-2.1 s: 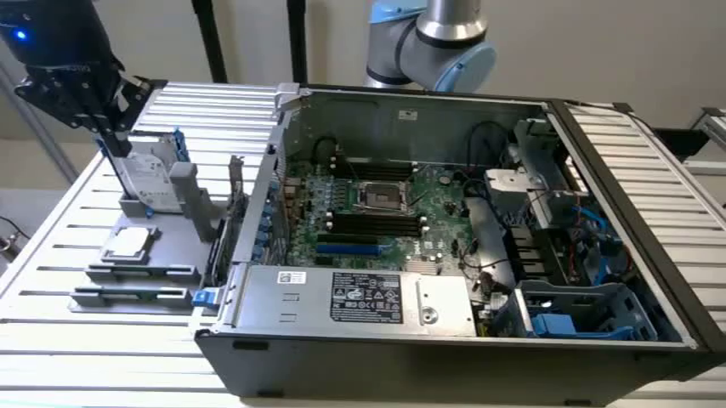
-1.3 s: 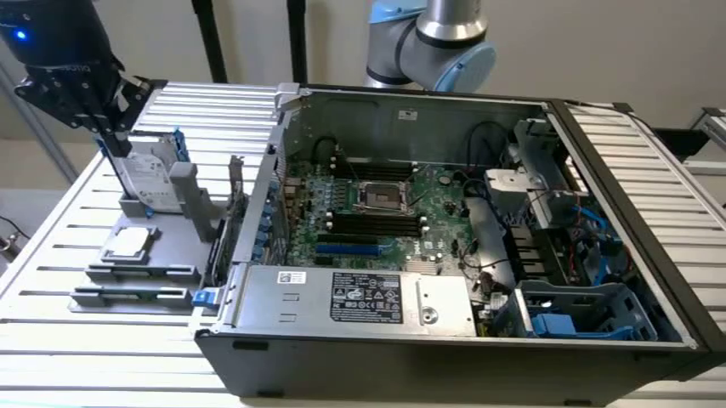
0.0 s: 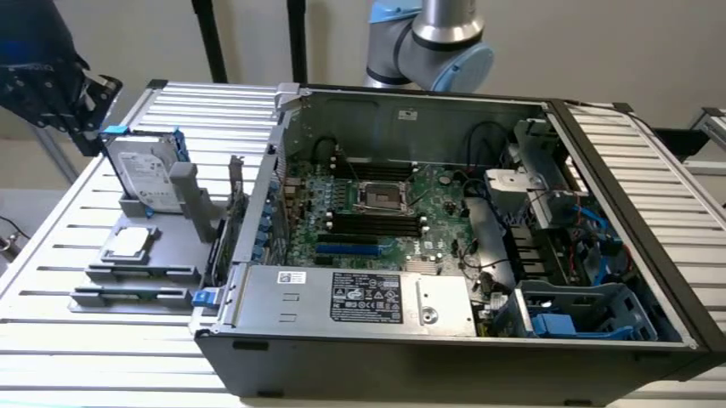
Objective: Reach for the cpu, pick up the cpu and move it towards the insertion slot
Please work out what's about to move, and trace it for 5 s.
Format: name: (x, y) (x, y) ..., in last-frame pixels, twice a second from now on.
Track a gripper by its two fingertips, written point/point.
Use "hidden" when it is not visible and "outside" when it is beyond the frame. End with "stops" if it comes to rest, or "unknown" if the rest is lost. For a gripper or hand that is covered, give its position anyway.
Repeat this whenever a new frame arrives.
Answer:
black two-finger gripper: (88, 154)/(95, 153) (80, 154)/(87, 153) (74, 154)/(81, 153) (71, 154)/(83, 154) (61, 154)/(92, 155) (55, 155)/(100, 156) (58, 161)/(104, 162) (60, 167)/(107, 168) (63, 172)/(110, 173) (66, 178)/(115, 180) (70, 182)/(118, 185)

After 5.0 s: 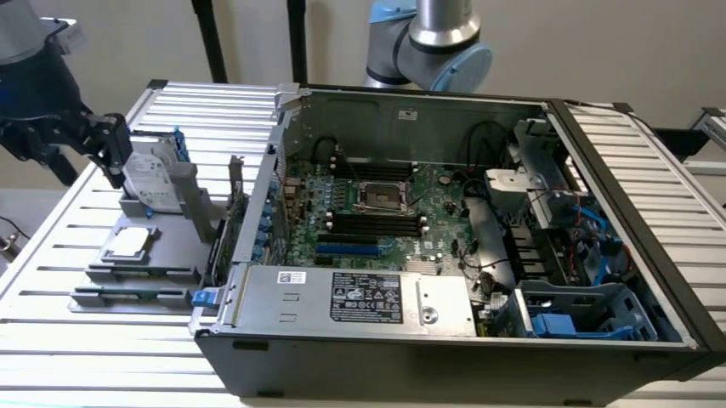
black two-finger gripper: (70, 182)/(118, 185) (74, 187)/(121, 190) (77, 192)/(123, 195) (80, 197)/(126, 199) (84, 202)/(128, 204) (87, 207)/(130, 209) (90, 212)/(133, 214) (93, 217)/(136, 218) (96, 221)/(139, 222) (99, 224)/(141, 225) (102, 228)/(143, 229)

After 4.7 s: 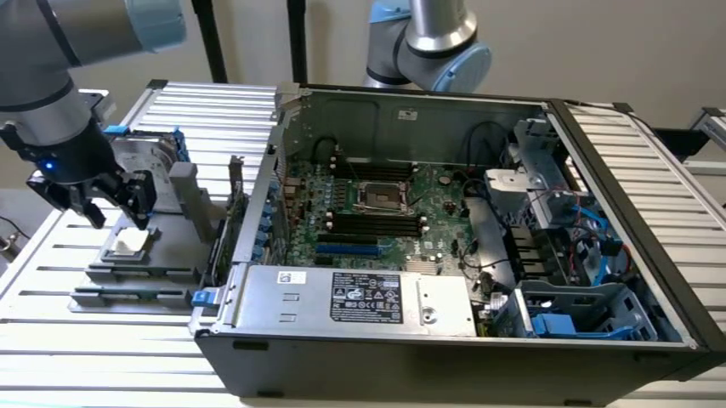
black two-finger gripper: (100, 226)/(142, 227) (103, 230)/(144, 231) (106, 234)/(147, 235) (107, 236)/(147, 237) (107, 236)/(148, 237) (108, 238)/(148, 239) stops

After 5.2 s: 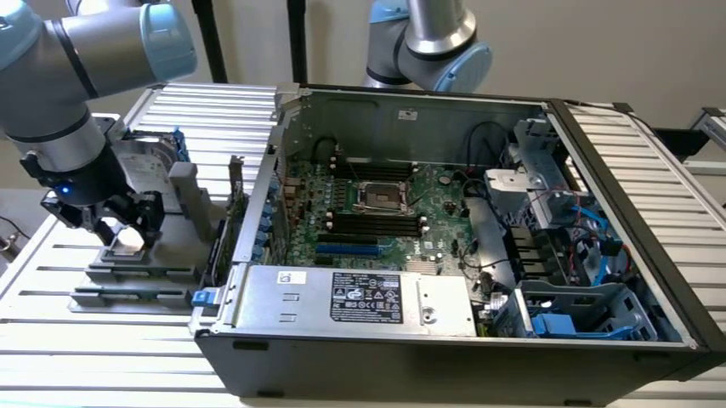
square silver CPU: (129, 240) (129, 240) (129, 240) (129, 240) (129, 240) (129, 240) (124, 233) (118, 224) (111, 214) (107, 202) (107, 190)
black two-finger gripper: (110, 243)/(150, 244) (108, 243)/(151, 244) (106, 243)/(153, 244) (106, 243)/(152, 244) (112, 244)/(149, 245) (114, 244)/(147, 245) (110, 237)/(143, 238) (103, 228)/(138, 229) (97, 217)/(132, 219) (91, 206)/(128, 207) (90, 194)/(128, 195)

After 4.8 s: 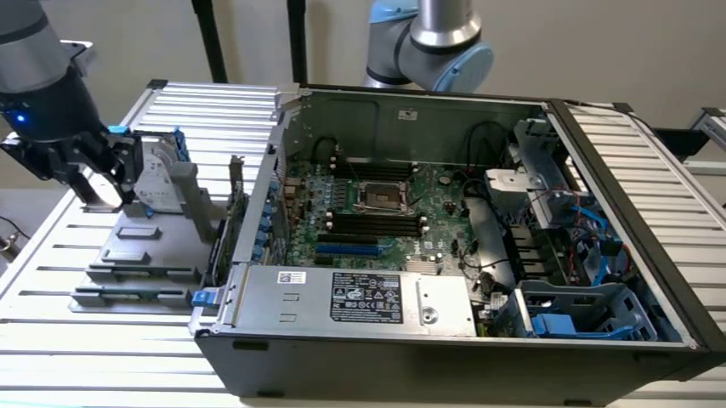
square silver CPU: (104, 195) (110, 181) (116, 168) (123, 156) (140, 144) (155, 140) (175, 138) (197, 137) (216, 136) (235, 136) (257, 136)
black two-finger gripper: (88, 199)/(126, 201) (93, 185)/(132, 186) (98, 171)/(139, 173) (104, 158)/(148, 160) (120, 147)/(165, 148) (135, 143)/(180, 145) (154, 141)/(200, 143) (177, 140)/(222, 141) (196, 139)/(240, 141) (215, 138)/(259, 141) (235, 138)/(280, 141)

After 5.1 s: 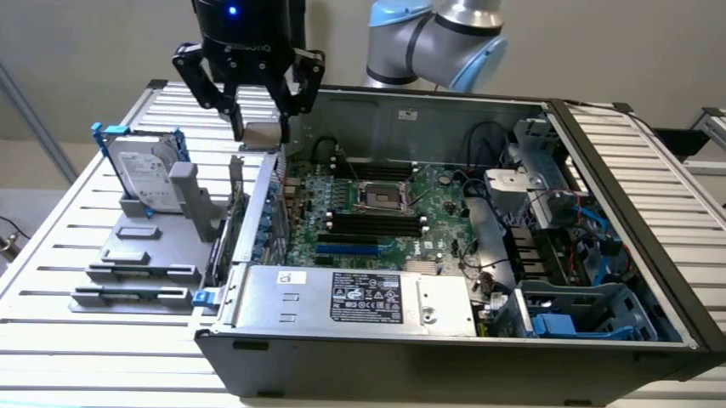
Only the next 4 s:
square silver CPU: (261, 136) (283, 135) (305, 134) (322, 130) (336, 125) (351, 121) (365, 117) (378, 116) (388, 116)
black two-finger gripper: (239, 138)/(285, 141) (262, 138)/(306, 140) (284, 137)/(328, 140) (300, 134)/(344, 136) (315, 129)/(358, 131) (330, 125)/(372, 127) (345, 121)/(386, 123) (359, 120)/(398, 122) (370, 119)/(407, 121)

